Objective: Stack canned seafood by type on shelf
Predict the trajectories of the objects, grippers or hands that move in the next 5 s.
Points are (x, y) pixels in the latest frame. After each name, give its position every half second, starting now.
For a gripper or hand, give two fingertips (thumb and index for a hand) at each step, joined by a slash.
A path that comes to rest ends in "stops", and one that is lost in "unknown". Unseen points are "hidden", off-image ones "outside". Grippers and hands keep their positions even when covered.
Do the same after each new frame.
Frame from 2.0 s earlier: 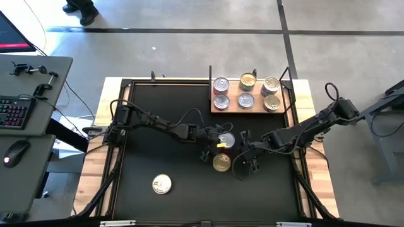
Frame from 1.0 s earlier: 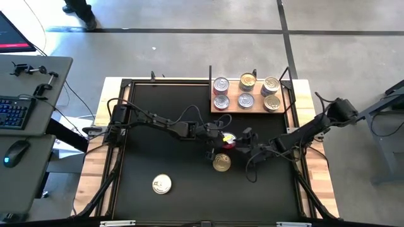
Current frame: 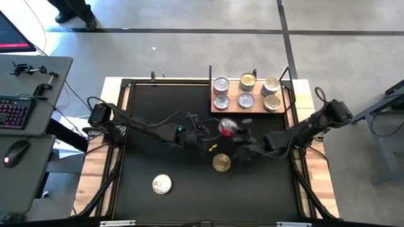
red can with silver lid: (228, 127) (223, 106) (221, 102) stops
can with gold lid: (222, 162) (222, 162) (222, 162) (222, 162) (222, 162) (222, 162) (222, 162) (222, 160) (223, 157) (225, 157) (233, 147)
left gripper: (213, 130)/(211, 150) (200, 152)/(191, 170) (198, 156)/(187, 173) (197, 156)/(187, 173) (201, 158)/(191, 175) (209, 159)/(199, 178) (217, 160)/(208, 179) (224, 153)/(217, 170) (227, 149)/(220, 165) stops
right gripper: (225, 121)/(226, 135) (221, 101)/(221, 114) (219, 96)/(219, 110) (219, 94)/(219, 111) (228, 105)/(229, 124) (235, 133)/(238, 151) (242, 155)/(246, 174) (244, 159)/(250, 177) (233, 161)/(241, 177) (225, 154)/(234, 169) (230, 141)/(237, 155)

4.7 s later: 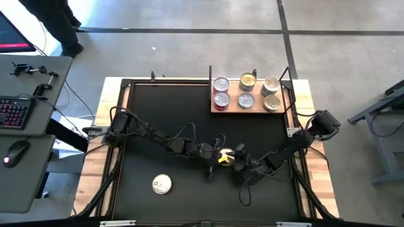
can with gold lid: (226, 157) (237, 140) (246, 121) (246, 101) stops
blue can with pale lid: (162, 184) (162, 184) (162, 184) (162, 184) (162, 184) (162, 184) (162, 184) (176, 169) (191, 153) (194, 151) (201, 153)
left gripper: (229, 149)/(223, 165) (223, 151)/(217, 167) (217, 152)/(212, 168) (213, 154)/(208, 171) (213, 154)/(208, 171) (203, 163)/(193, 179) (180, 176)/(166, 187) (183, 165)/(169, 174) (197, 148)/(185, 160) (199, 146)/(189, 159) (205, 147)/(196, 161)
right gripper: (223, 151)/(231, 165) (234, 134)/(240, 148) (243, 115)/(247, 129) (244, 95)/(244, 109) (243, 93)/(244, 110) (242, 107)/(245, 126) (240, 134)/(244, 152) (238, 144)/(243, 163) (235, 146)/(240, 164) (230, 151)/(236, 169) (228, 155)/(232, 172)

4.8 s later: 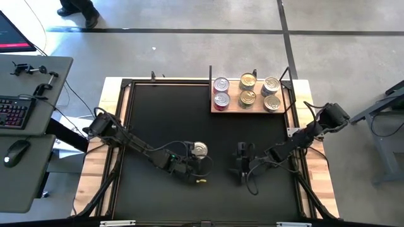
blue can with pale lid: (199, 151) (205, 157) (210, 164) (211, 163) (213, 162) (225, 155) (254, 138) (263, 124) (267, 110) (271, 100) (272, 100)
left gripper: (203, 144)/(194, 159) (209, 150)/(200, 165) (214, 156)/(206, 172) (215, 155)/(207, 171) (216, 155)/(209, 170) (215, 154)/(209, 166) (208, 154)/(206, 160) (207, 153)/(206, 157) (207, 151)/(206, 155) stops
right gripper: (228, 155)/(233, 173) (227, 155)/(232, 172) (226, 154)/(230, 171) (218, 154)/(224, 169) (211, 155)/(217, 171) (222, 148)/(227, 162) (251, 132)/(255, 146) (260, 118)/(263, 132) (264, 104)/(266, 118) (268, 93)/(269, 107) (269, 93)/(270, 107)

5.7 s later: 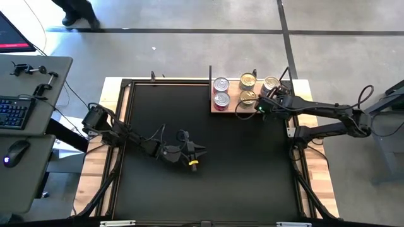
left gripper: (206, 148)/(207, 151) (199, 143)/(200, 147) (186, 132)/(186, 135) (173, 123)/(173, 125) (167, 127)/(167, 129) (161, 129)/(161, 130) stops
right gripper: (271, 91)/(270, 109) (262, 106)/(261, 121) (259, 122)/(259, 130) (258, 136)/(259, 138) (259, 139)/(260, 141) stops
hand on the right: outside outside outside (53, 10)/(49, 13) (57, 23)/(54, 26) (46, 30)/(43, 34) (41, 35)/(38, 40) (39, 38)/(37, 42) stops

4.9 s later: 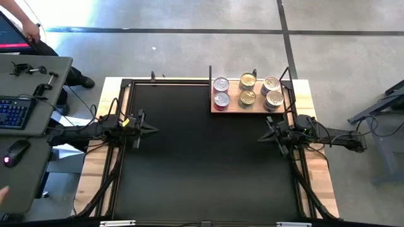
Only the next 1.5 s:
hand on the left: (8, 187)/(0, 180) (26, 156)/(1, 149) (24, 153)/(11, 144) (23, 154)/(11, 145)
hand on the right: (39, 38)/(37, 43) (39, 38)/(37, 43) (40, 37)/(37, 41) (57, 22)/(55, 27)

